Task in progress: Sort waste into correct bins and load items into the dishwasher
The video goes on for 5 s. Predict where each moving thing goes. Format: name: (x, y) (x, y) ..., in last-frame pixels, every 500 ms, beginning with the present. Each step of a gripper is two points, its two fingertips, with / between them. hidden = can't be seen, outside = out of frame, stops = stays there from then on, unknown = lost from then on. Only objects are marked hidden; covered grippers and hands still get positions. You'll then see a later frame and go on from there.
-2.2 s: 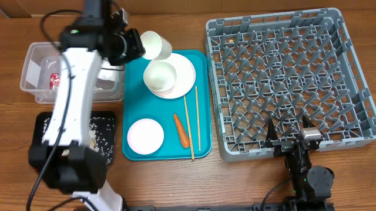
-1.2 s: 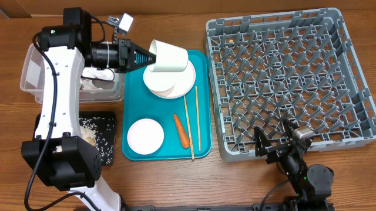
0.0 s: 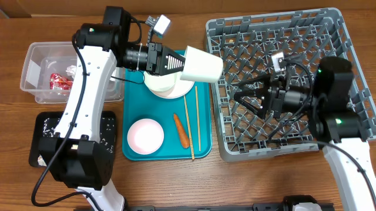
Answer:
white cup: (201, 66) (209, 69) (214, 72) (214, 73) (214, 74) (220, 70) (251, 61) (286, 76) (284, 101) (277, 111) (273, 116)
left gripper: (189, 63)/(187, 67) (195, 66)/(193, 70) (199, 68)/(198, 71) (200, 69)/(198, 73) (200, 70)/(199, 74) (192, 66)/(190, 70) (177, 64)/(175, 68) (167, 67)/(164, 71) (163, 66)/(160, 71) (162, 67)/(160, 71) (164, 67)/(157, 71)
right gripper: (234, 97)/(238, 84) (226, 101)/(235, 77) (221, 101)/(233, 72) (220, 95)/(232, 70) (219, 90)/(230, 67) (224, 81)/(239, 62) (250, 69)/(264, 58) (281, 83)/(288, 71) (281, 104)/(286, 92) (273, 110)/(281, 100) (268, 113)/(277, 104)

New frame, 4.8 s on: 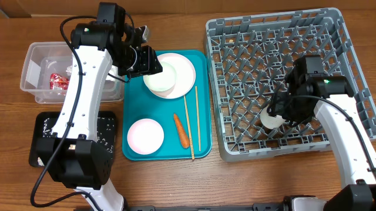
white bowl: (160, 77) (160, 77) (160, 77) (160, 77) (160, 77) (161, 77) (161, 70) (160, 64) (171, 65) (196, 73) (211, 78)
left gripper: (162, 67)/(160, 72) (164, 67)/(155, 71) (162, 67)/(152, 69) (158, 66)/(148, 67) (159, 72)/(143, 75) (156, 77)/(143, 80) (154, 70)/(143, 73) (151, 62)/(143, 65) (158, 63)/(153, 66) (183, 70)/(178, 72) (198, 73)/(194, 75)
right gripper: (269, 113)/(278, 104) (267, 112)/(275, 101) (265, 109)/(272, 93) (265, 102)/(271, 85) (265, 102)/(271, 85) (265, 103)/(271, 86) (265, 90)/(270, 74) (265, 78)/(270, 62) (243, 77)/(246, 61) (224, 79)/(225, 67) (223, 80)/(224, 71)

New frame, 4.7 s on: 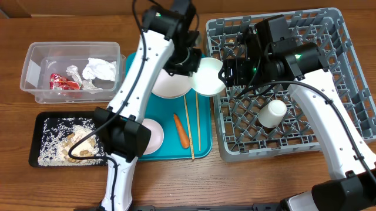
white bowl: (208, 77) (213, 79) (214, 76) (215, 75) hidden hidden hidden hidden (267, 28) (266, 30) (258, 40)
left gripper: (195, 72)/(190, 74) (200, 74)/(196, 76) (201, 72)/(197, 74) (202, 72)/(197, 74) (198, 60)/(191, 61) (193, 45)/(182, 45) (189, 32)/(175, 32) stops
right gripper: (221, 79)/(223, 69) (225, 80)/(225, 72) (230, 79)/(229, 72) (230, 78)/(229, 72) (244, 57)/(245, 52) (262, 31)/(266, 28) (276, 12)/(282, 10) (275, 21)/(279, 16) (274, 29)/(277, 23) (272, 36)/(275, 29) (264, 45)/(267, 38)

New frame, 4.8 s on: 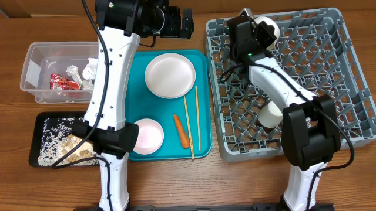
white bowl: (264, 33) (250, 50) hidden (245, 53) (245, 53) (247, 55) stops
left gripper: (189, 32)/(175, 32) (189, 32)/(175, 32) (189, 32)/(175, 32) (189, 32)/(175, 32) (189, 32)/(175, 32) (189, 32)/(175, 32) (189, 32)/(175, 32) (182, 46)/(169, 46) (150, 88)/(132, 88) (149, 129)/(136, 131) (145, 128)/(133, 131)
right gripper: (270, 40)/(273, 33) (257, 54)/(259, 47) (254, 54)/(257, 47) (240, 55)/(239, 45) (240, 57)/(240, 46) (250, 66)/(251, 53) (246, 90)/(245, 79) (242, 98)/(244, 86) stops

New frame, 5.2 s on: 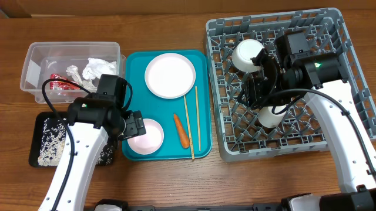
pink bowl: (145, 136) (145, 136) (146, 136) (148, 136) (149, 135) (149, 135) (152, 135) (153, 123) (153, 100) (160, 104) (166, 106)
left gripper: (143, 127)/(132, 131) (145, 127)/(134, 130) (144, 130)/(133, 133) (142, 133)/(132, 136) (141, 137)/(130, 139) (140, 141)/(131, 144) (140, 141)/(133, 144) (140, 125)/(133, 128) (140, 103)/(133, 104) (145, 105)/(139, 107) (149, 107)/(145, 108)
right gripper: (239, 100)/(242, 88) (239, 100)/(242, 88) (239, 100)/(242, 87) (238, 99)/(242, 86) (237, 98)/(241, 86) (237, 98)/(241, 86) (237, 100)/(241, 87) (233, 97)/(237, 84) (227, 93)/(231, 81) (190, 102)/(193, 92) (179, 105)/(182, 97)

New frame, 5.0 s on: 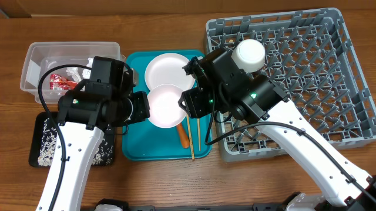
pink bowl: (166, 106) (168, 107) (171, 106) (177, 106) (225, 77) (283, 50) (296, 54) (289, 56) (287, 59) (286, 62) (285, 66)
left gripper: (149, 107)/(145, 108) (151, 108)/(146, 109) (154, 105)/(146, 107) (159, 93)/(145, 95) (155, 83)/(140, 85) (149, 79)/(134, 81) (149, 77)/(135, 79) stops
right gripper: (179, 105)/(182, 97) (182, 104)/(184, 98) (185, 103)/(187, 98) (190, 101)/(191, 97) (235, 79)/(238, 75) (289, 62)/(294, 58) (301, 68)/(306, 64) (294, 68)/(299, 63) (292, 67)/(298, 62) (290, 67)/(296, 62) (288, 70)/(295, 64)

